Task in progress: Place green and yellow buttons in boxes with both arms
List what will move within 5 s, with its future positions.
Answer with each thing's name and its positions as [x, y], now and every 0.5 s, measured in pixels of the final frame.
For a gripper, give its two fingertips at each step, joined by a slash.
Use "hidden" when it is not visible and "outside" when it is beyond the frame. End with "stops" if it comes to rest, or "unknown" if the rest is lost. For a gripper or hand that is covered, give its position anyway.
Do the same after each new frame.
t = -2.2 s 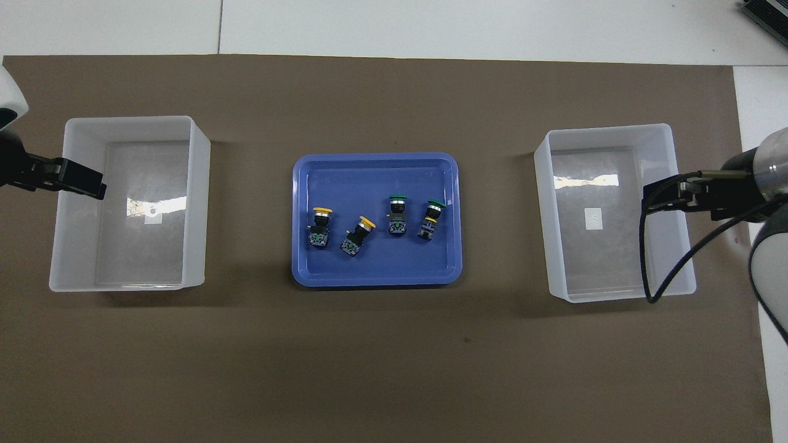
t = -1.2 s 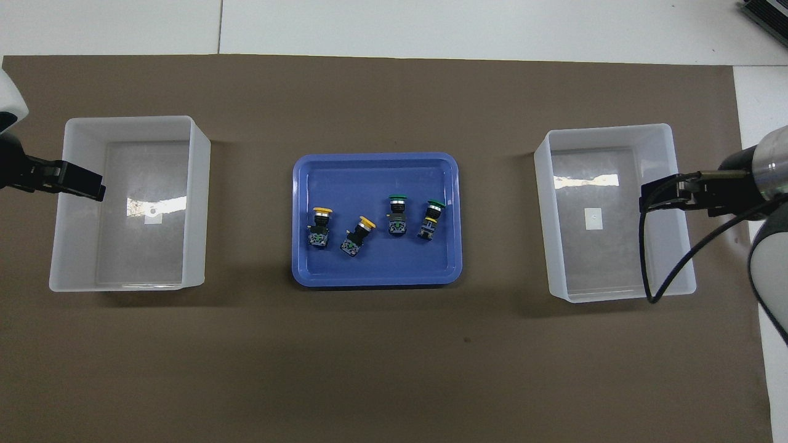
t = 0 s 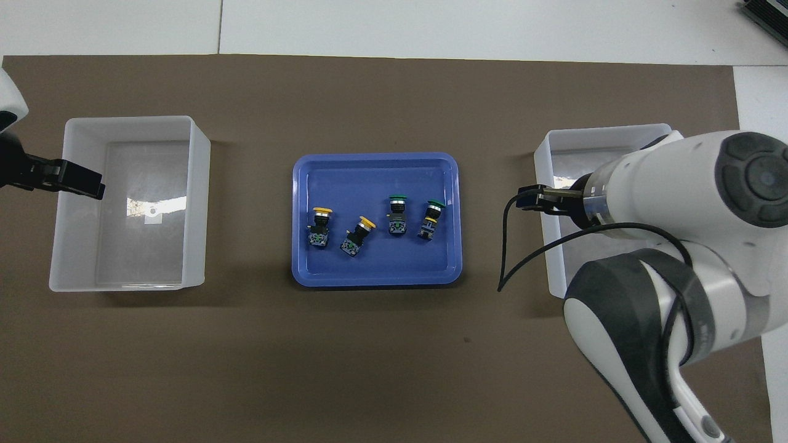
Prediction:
green push button: [431, 220] [431, 220] [431, 220] [431, 220] [431, 218] [442, 205] [493, 188] [551, 179] [586, 184] [622, 191] [609, 181]
robot's left gripper: [96, 190]/[30, 183] [99, 191]/[33, 182] [105, 191]/[40, 181] [120, 194]/[55, 182] [149, 189]/[85, 179] [214, 187]/[156, 182] [255, 190]/[202, 186] [313, 198]/[264, 199] [337, 201]/[293, 204] [349, 210]/[306, 214] [345, 214]/[307, 217]
robot's right gripper: [587, 213]/[533, 203] [518, 212]/[469, 201] [473, 215]/[429, 204] [453, 229]/[413, 220] [440, 226]/[422, 222] [444, 213]/[430, 209] [505, 190]/[488, 185] [592, 187]/[574, 187] [637, 196]/[619, 198] [638, 197]/[622, 199] [618, 186]/[603, 188]

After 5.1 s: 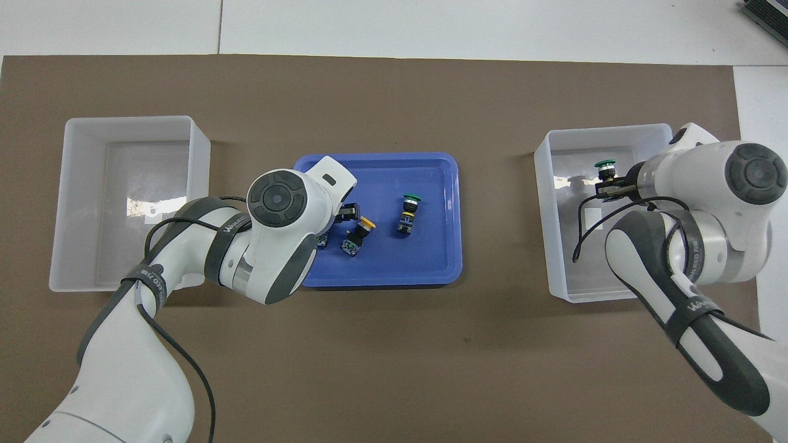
yellow push button: [320, 228] [321, 228] [324, 228] [324, 219] [279, 196] [168, 161] [136, 173] [152, 191] [165, 201] stops
robot's left gripper: [344, 214]/[308, 217] [337, 219]/[313, 221] [333, 218]/[318, 220] [334, 207]/[318, 209] [290, 170]/[273, 173] [179, 150]/[160, 151] [153, 171]/[136, 172] [173, 191]/[157, 192] [178, 189]/[155, 190] [171, 159]/[138, 159] [245, 155]/[213, 156]
robot's right gripper: [616, 185]/[601, 187] [613, 183]/[599, 184] [617, 177]/[594, 180] [639, 166]/[591, 170] [585, 172]/[535, 172] [495, 188]/[446, 185] [457, 195]/[411, 190] [438, 207]/[396, 203] [427, 210]/[408, 208] [428, 206]/[414, 204] [483, 176]/[467, 174]

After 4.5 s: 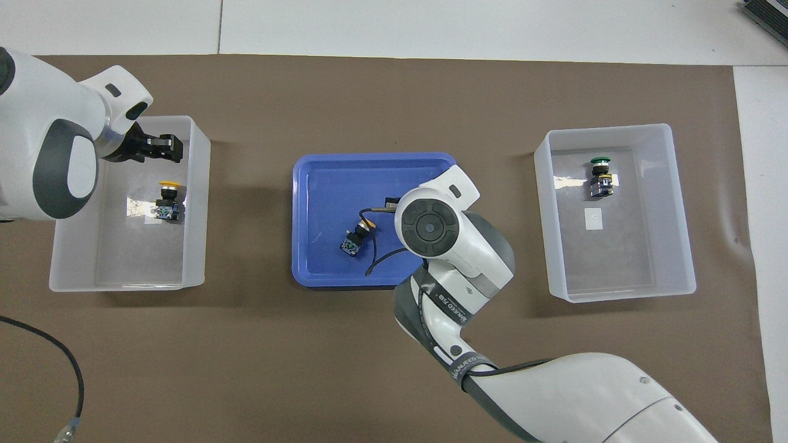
yellow push button: [357, 236] [357, 236] [357, 236] [357, 236] [357, 236] hidden hidden hidden hidden [222, 165] [166, 158]
green push button: hidden hidden [532, 166] [594, 172] [596, 173] [585, 175] [579, 175] stops
robot's left gripper: [175, 156]/[141, 156] [256, 158]/[225, 158] [329, 189]/[299, 187] [345, 206]/[317, 199] [371, 228]/[344, 218] [370, 235]/[343, 224] [363, 238]/[343, 229] [361, 236]/[343, 228] [334, 201]/[314, 195] [225, 165]/[203, 163] [131, 157]/[107, 155]
robot's right gripper: [430, 204]/[416, 202] [490, 174]/[474, 172] [570, 161]/[552, 162] [605, 169]/[589, 172] [593, 170]/[578, 172] [585, 169]/[571, 171] [585, 170]/[566, 172] [610, 161]/[565, 166] [646, 178]/[593, 181] [670, 191]/[613, 192] [691, 191]/[630, 192]

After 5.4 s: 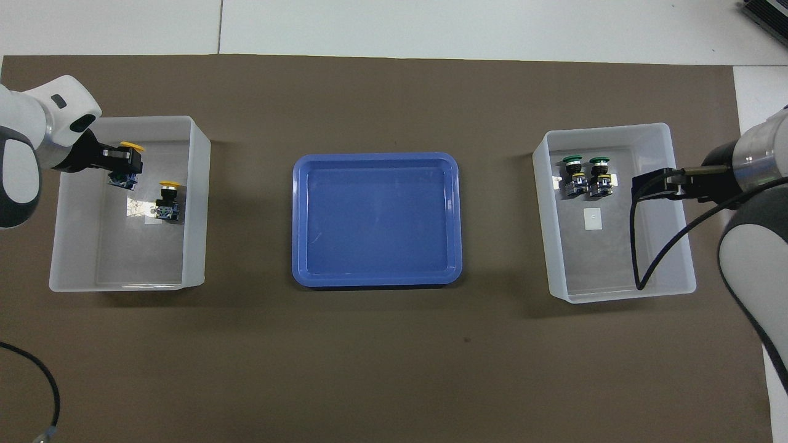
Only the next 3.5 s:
yellow push button: [126, 165] [111, 186] [120, 195] [125, 196] stops
robot's left gripper: [137, 171]/[115, 170] [119, 185]/[98, 186] [130, 194]/[110, 195] [131, 179]/[92, 179] [114, 161]/[65, 157] [126, 167]/[70, 160] [115, 164]/[48, 154] [127, 174]/[63, 165]

